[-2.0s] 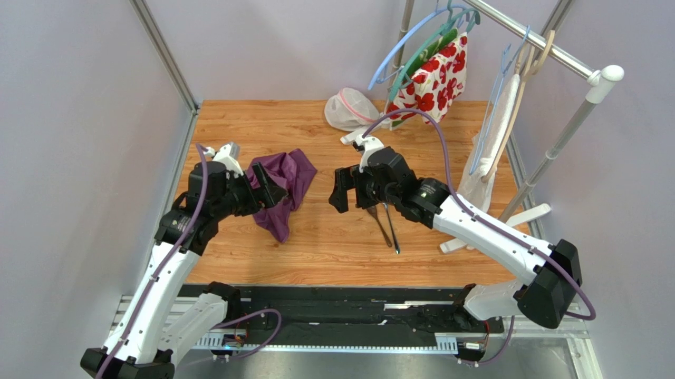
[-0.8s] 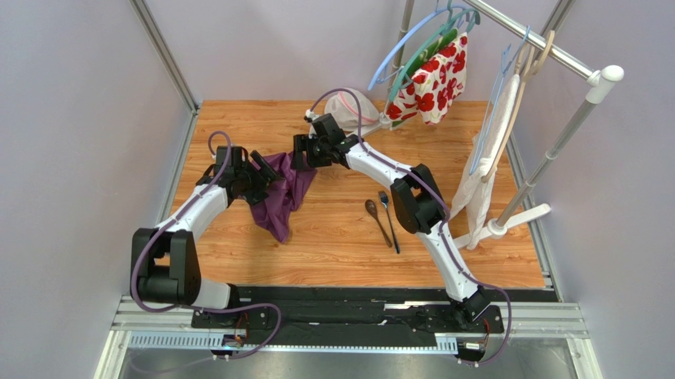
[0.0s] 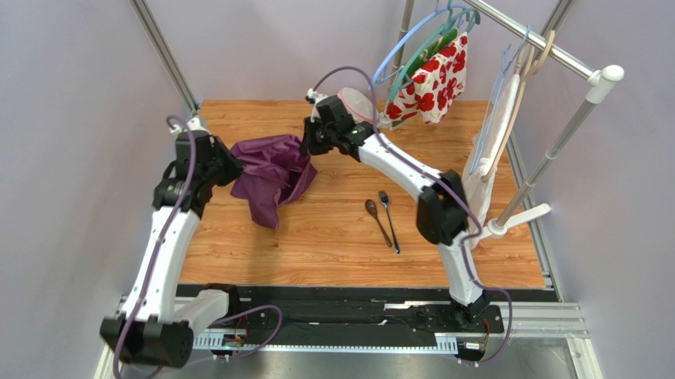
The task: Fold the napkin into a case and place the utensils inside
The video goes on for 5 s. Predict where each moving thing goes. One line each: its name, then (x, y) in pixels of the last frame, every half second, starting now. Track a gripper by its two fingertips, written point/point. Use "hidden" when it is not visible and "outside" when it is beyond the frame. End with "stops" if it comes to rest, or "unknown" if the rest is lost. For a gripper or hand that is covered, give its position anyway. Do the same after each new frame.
purple cloth napkin: (272, 175) (270, 194) (282, 221) (280, 193) (283, 189) (283, 189) (283, 182) (283, 168) stops
robot's left gripper: (243, 164)/(243, 164) (192, 180)/(192, 180) (221, 142)/(221, 142) (220, 134)/(238, 128) (263, 191)/(265, 190) (267, 164)/(270, 162) (263, 195)/(266, 193) (270, 167)/(273, 166) (249, 194)/(253, 192) (236, 200)/(239, 197) (234, 204)/(240, 198)
robot's right gripper: (302, 150)/(302, 150) (326, 177)/(326, 177) (323, 152)/(323, 152) (311, 141)/(335, 132) (346, 202)/(359, 198) (356, 210)/(363, 208) (358, 216)/(366, 214) (356, 217)/(368, 214) (358, 202)/(367, 201) (365, 197)/(374, 196) (359, 189)/(367, 188)

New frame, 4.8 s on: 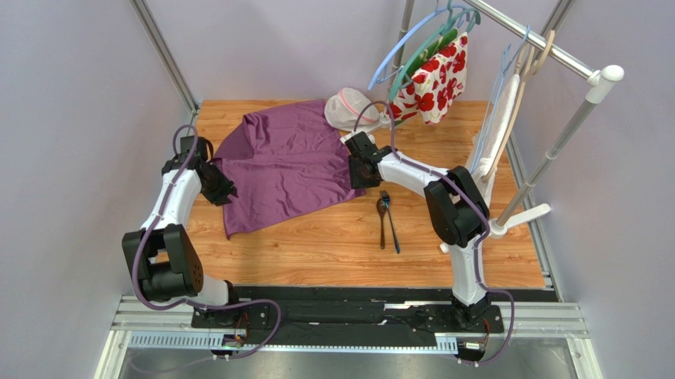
purple cloth napkin: (287, 167) (286, 167) (287, 165) (294, 167) (296, 167) (296, 167) (292, 169) (270, 179) (240, 205) (215, 184) (193, 186)
robot's left gripper: (231, 201)/(236, 196) (236, 210)/(241, 204) (237, 211)/(242, 205) (262, 227)/(265, 224) (261, 244)/(268, 239) (264, 244)/(269, 239) (257, 222)/(257, 222) (176, 153)/(176, 153) (143, 148)/(143, 148) (69, 138)/(69, 138) (13, 154)/(13, 154)
robot's right gripper: (357, 187)/(367, 186) (360, 187)/(360, 187) (348, 143)/(348, 143) (368, 153)/(368, 153) (365, 157)/(365, 157) (364, 159)/(364, 159) (356, 162)/(356, 162) (349, 130)/(349, 130) (341, 140)/(341, 140) (346, 122)/(346, 122) (384, 111)/(384, 111)

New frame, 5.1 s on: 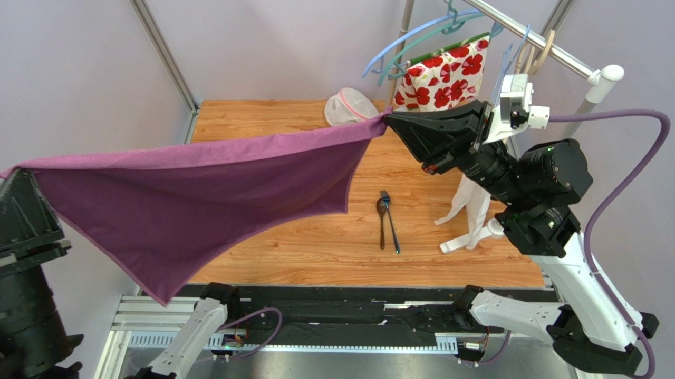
purple cloth napkin: (192, 195) (226, 175) (182, 177) (236, 192) (265, 188) (266, 175) (245, 150) (257, 175) (263, 212) (264, 207) (263, 194)
red floral cloth on hanger: (443, 77) (442, 77) (445, 81) (439, 88) (437, 86) (437, 85) (440, 86) (440, 77) (438, 83) (436, 85) (434, 87)
robot's left gripper: (25, 158)/(25, 158) (95, 107)/(95, 107) (17, 171)/(17, 171) (136, 109)/(136, 109) (174, 135)/(174, 135) (196, 132)/(196, 132) (144, 97)/(144, 97) (92, 150)/(92, 150) (148, 151)/(148, 151) (189, 139)/(189, 139) (186, 135)/(190, 131)
robot's right gripper: (383, 112)/(383, 112) (355, 87)/(355, 87) (373, 114)/(373, 114) (324, 102)/(324, 102) (317, 106)/(317, 106) (323, 114)/(323, 114) (333, 103)/(333, 103) (377, 119)/(377, 119) (335, 134)/(335, 134) (313, 119)/(321, 117) (313, 130)/(333, 126)

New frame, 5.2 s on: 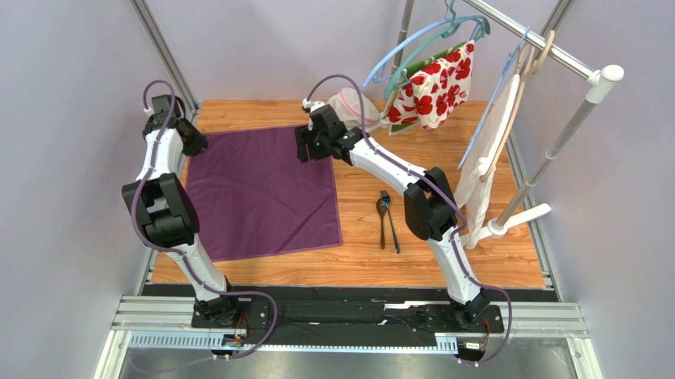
robot's left gripper: (203, 150)/(206, 147) (242, 184)/(245, 181) (252, 196)/(256, 193) (239, 187)/(245, 182) (206, 220)/(212, 212) (208, 231)/(214, 221) (203, 243)/(208, 234) (209, 242)/(213, 233) (213, 244)/(219, 233) (203, 252)/(209, 242) (202, 250)/(208, 240)
robot's right gripper: (301, 155)/(318, 151) (320, 193)/(327, 192) (336, 203)/(344, 200) (350, 197)/(358, 194) (314, 213)/(322, 209) (332, 203)/(340, 201) (338, 197)/(346, 195) (309, 200)/(316, 198) (333, 179)/(341, 177) (341, 211)/(356, 210) (349, 235)/(361, 237)

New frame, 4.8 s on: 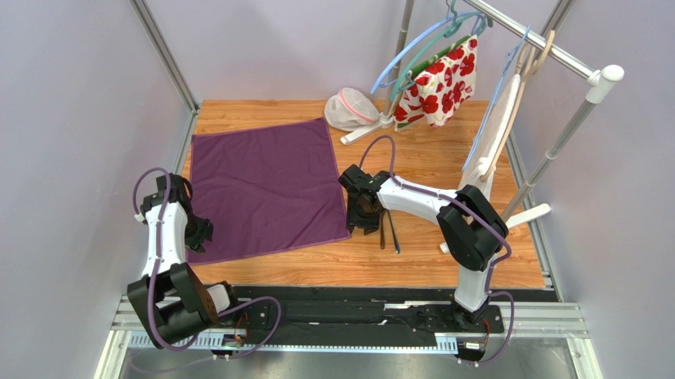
purple cloth napkin: (266, 192) (266, 192) (266, 192) (267, 190) (268, 187) (268, 185) (268, 177) stops
robot's left gripper: (203, 251)/(209, 241) (202, 250)/(207, 240) (203, 251)/(209, 241) (211, 250)/(217, 240) (211, 266)/(216, 251) (207, 256)/(207, 254) (205, 218)/(205, 218) (194, 233)/(198, 225) (191, 249)/(194, 241) stops
robot's right gripper: (352, 232)/(364, 233) (346, 236)/(358, 240) (345, 236)/(349, 238) (352, 225)/(352, 225) (348, 210)/(348, 210) (352, 204)/(352, 204) (350, 206)/(350, 206) (346, 208)/(346, 208) stops

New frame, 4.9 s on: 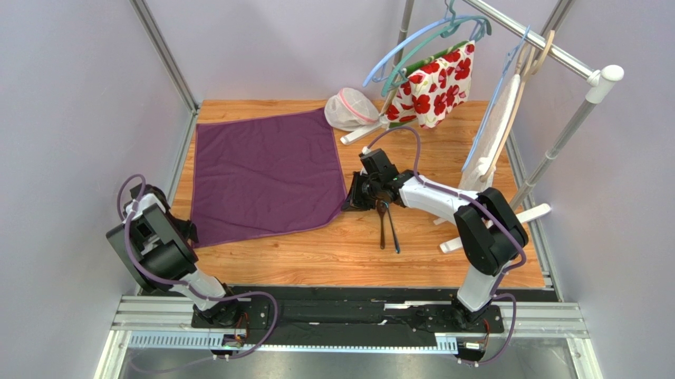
purple cloth napkin: (267, 177) (267, 176) (266, 171) (261, 176) (247, 191) (256, 209) (268, 216) (279, 192) (281, 201) (281, 208) (280, 209)
robot's left gripper: (191, 252)/(195, 242) (191, 247)/(191, 247) (178, 223)/(178, 223) (158, 171)/(158, 171) (114, 114)/(114, 114) (109, 121)/(109, 121) (169, 130)/(169, 130) (194, 130)/(194, 130) (200, 157)/(200, 157) (200, 199)/(200, 199) (197, 209)/(197, 209)
robot's right gripper: (342, 209)/(342, 209) (343, 211)/(343, 211) (344, 210)/(344, 210) (340, 181)/(340, 181) (358, 153)/(358, 153) (379, 141)/(379, 141) (350, 138)/(350, 138) (351, 123)/(351, 123) (350, 170)/(350, 170) (357, 211)/(357, 211) (356, 224)/(356, 224)

